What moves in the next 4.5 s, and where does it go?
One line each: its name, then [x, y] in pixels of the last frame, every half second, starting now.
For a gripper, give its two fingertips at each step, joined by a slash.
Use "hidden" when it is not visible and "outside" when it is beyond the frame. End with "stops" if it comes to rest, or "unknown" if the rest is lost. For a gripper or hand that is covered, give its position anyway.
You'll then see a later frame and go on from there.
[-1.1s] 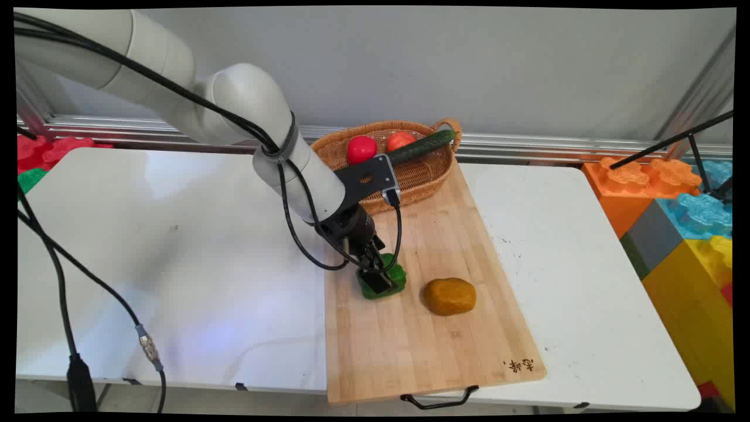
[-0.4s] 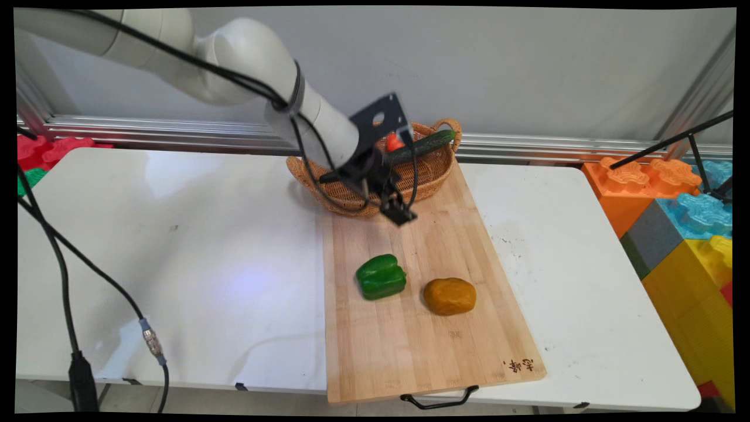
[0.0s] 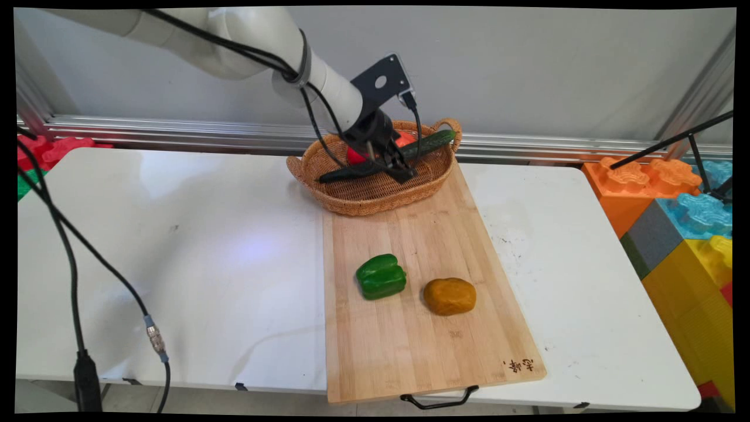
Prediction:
long green cucumber: [389, 158] [389, 158] [389, 158] [389, 158] [389, 157] [387, 156] [412, 145] [437, 159] [432, 193] [426, 230]
robot gripper: [403, 182]/[414, 175] [397, 175]/[403, 164] [395, 175]/[396, 157] [395, 176]/[390, 152] [389, 171]/[385, 152] [387, 168]/[384, 153] [407, 159]/[411, 144] [424, 176]/[431, 160] [418, 210]/[424, 192] [409, 245]/[414, 225]

